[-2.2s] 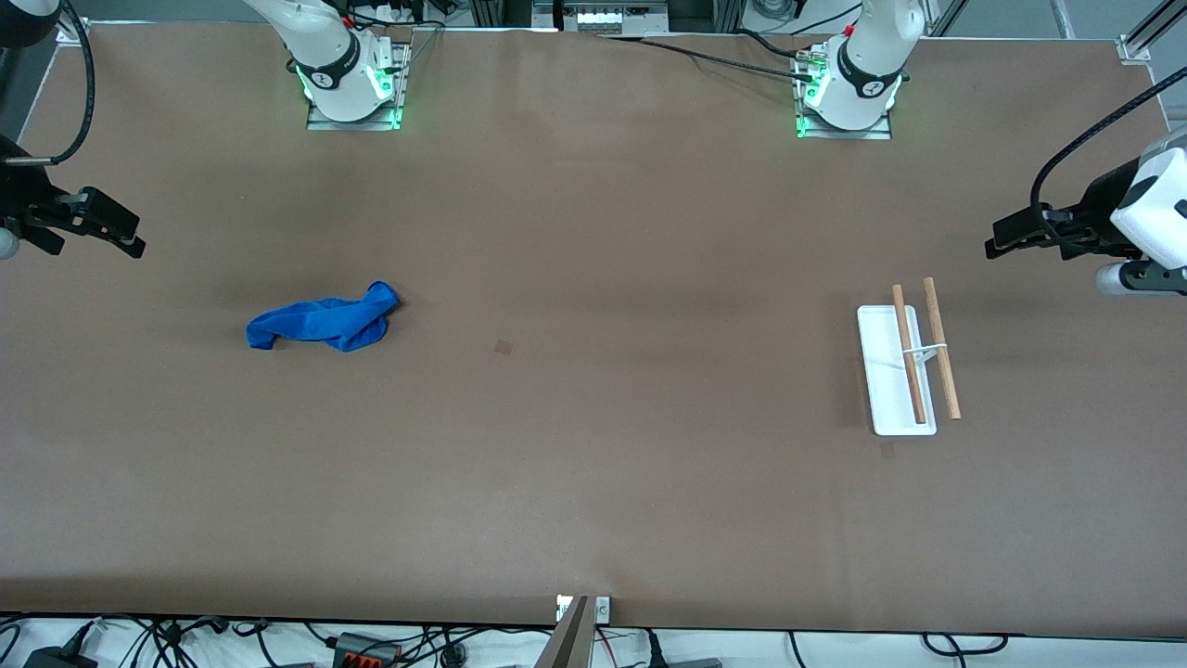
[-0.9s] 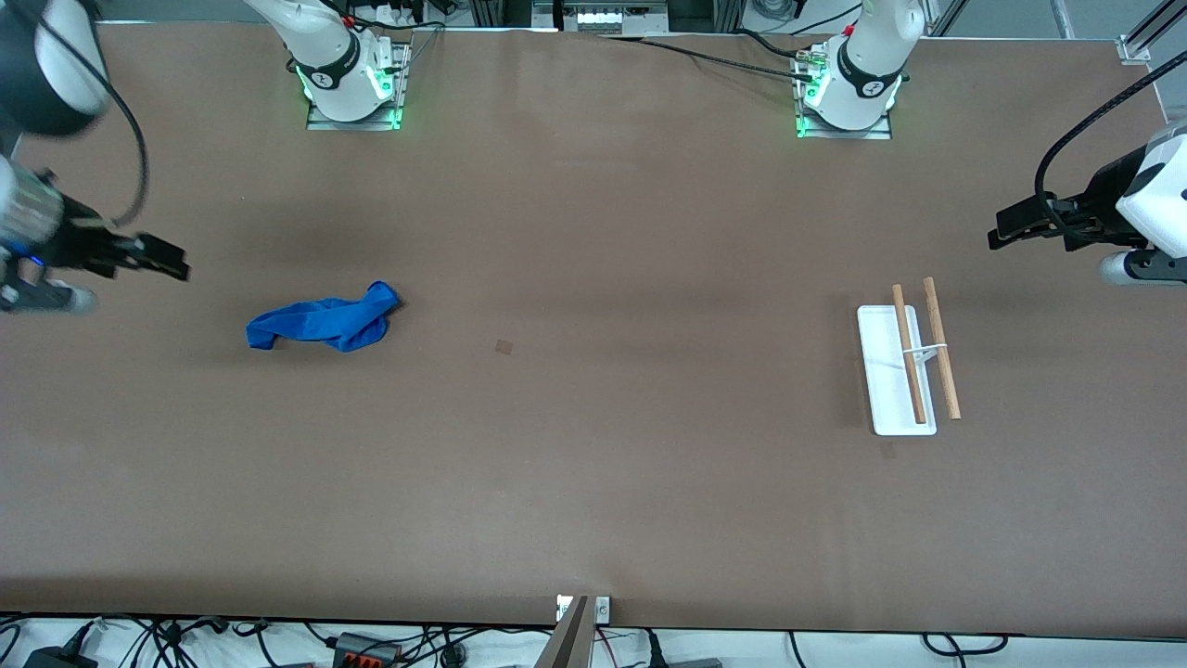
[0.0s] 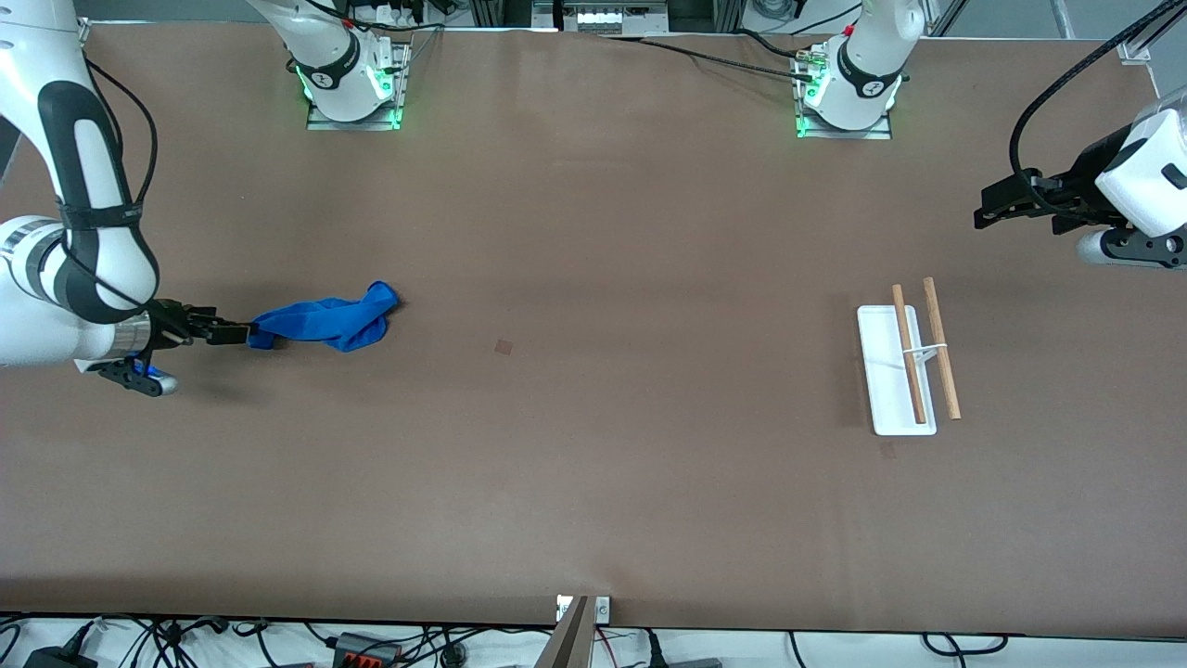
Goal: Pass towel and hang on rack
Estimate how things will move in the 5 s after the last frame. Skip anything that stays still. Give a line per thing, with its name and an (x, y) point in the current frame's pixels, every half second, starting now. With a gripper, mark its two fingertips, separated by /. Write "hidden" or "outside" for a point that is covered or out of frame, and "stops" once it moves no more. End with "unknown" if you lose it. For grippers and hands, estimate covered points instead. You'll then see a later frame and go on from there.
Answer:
blue towel: (330, 321) (330, 321) (331, 321) (332, 321) (347, 327) (383, 340) (458, 339) (622, 290) (653, 281) (644, 293) (656, 288)
robot's left gripper: (978, 221)/(1049, 227) (979, 220)/(1050, 226) (981, 218)/(1053, 226) (980, 214)/(1051, 223) (976, 219)/(1046, 228) (969, 227)/(1038, 235) (913, 251)/(971, 269) (865, 283)/(897, 335) (754, 285)/(771, 349) (686, 273)/(699, 335) (656, 260)/(667, 320)
robot's right gripper: (213, 313)/(253, 328) (234, 314)/(267, 334) (247, 315)/(273, 334) (255, 318)/(271, 329) (264, 324)/(266, 325) (248, 332)/(250, 332) (422, 312)/(424, 311) (632, 244)/(634, 243) (651, 243)/(653, 242) (662, 245)/(665, 243) (669, 241)/(672, 239)

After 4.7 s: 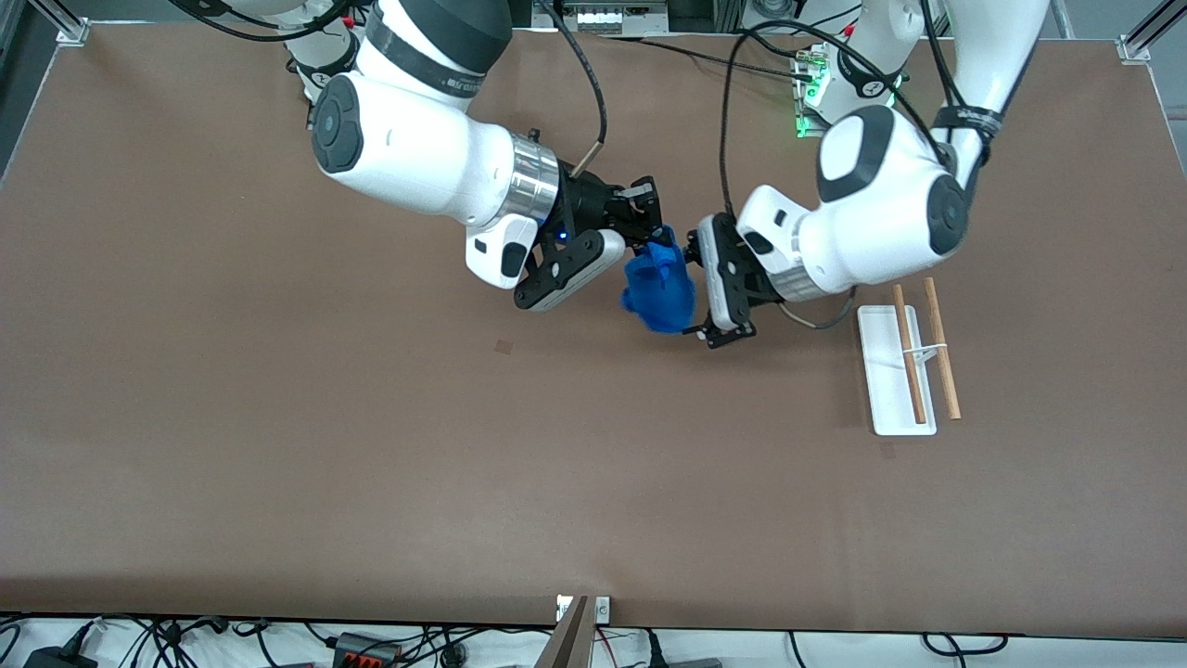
blue towel: (658, 288) (655, 288) (663, 286) (672, 284) (774, 293) (877, 308) (915, 327) (920, 348) (926, 358) (936, 355) (945, 355)
robot's left gripper: (674, 266)/(685, 328) (659, 263)/(668, 321) (647, 269)/(652, 301) (666, 290)/(667, 296) (785, 296)/(787, 301) (915, 305)/(918, 310) (959, 310)/(962, 315) (966, 340)/(970, 344) (966, 348)/(970, 352) (973, 339)/(977, 343) (974, 342)/(978, 346)
robot's right gripper: (665, 244)/(667, 242) (669, 242)/(671, 240) (669, 244)/(671, 242) (636, 270)/(669, 250) (548, 331)/(606, 307) (442, 382)/(496, 373) (308, 399)/(368, 399) (171, 359)/(240, 366) (22, 331)/(104, 334) (31, 260)/(113, 263) (67, 240)/(143, 243)

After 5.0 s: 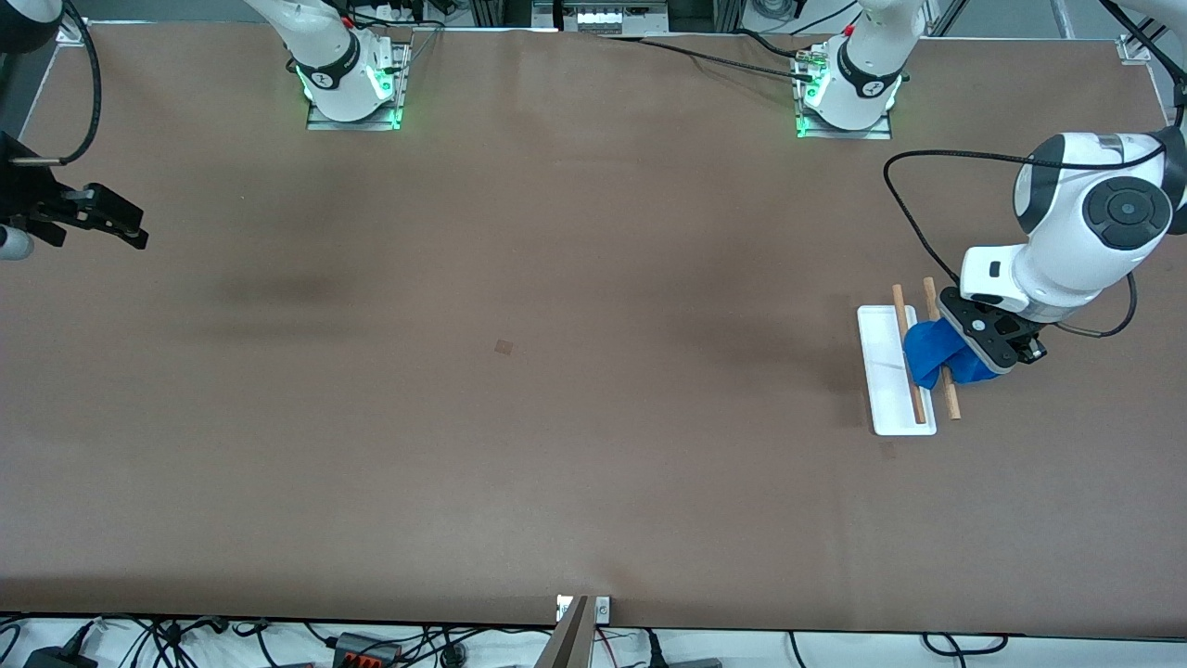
robot's left gripper: (975, 342)/(979, 346) (961, 345)/(965, 349) (954, 353)/(958, 357) (958, 348)/(973, 363) (951, 329)/(989, 372) (964, 299)/(1007, 343) (987, 283)/(1036, 329) (1026, 276)/(1088, 322) (1001, 274)/(1074, 295) (1010, 261)/(1083, 275) (1011, 247)/(1085, 257)

